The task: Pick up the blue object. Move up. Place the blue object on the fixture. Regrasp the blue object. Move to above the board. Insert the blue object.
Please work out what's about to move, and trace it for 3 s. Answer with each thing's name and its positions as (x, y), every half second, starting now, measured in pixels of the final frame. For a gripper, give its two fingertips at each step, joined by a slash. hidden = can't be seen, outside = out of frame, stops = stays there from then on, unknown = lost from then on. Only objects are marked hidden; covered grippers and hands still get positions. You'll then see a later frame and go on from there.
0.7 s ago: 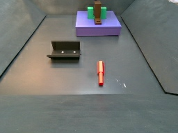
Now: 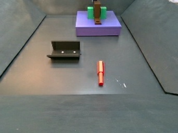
gripper: (91, 1)/(97, 0) (91, 0)/(98, 0) (91, 0)/(98, 0) (92, 0)/(98, 0) (92, 2)/(99, 2) (92, 6)/(98, 6) (91, 8)/(97, 7)

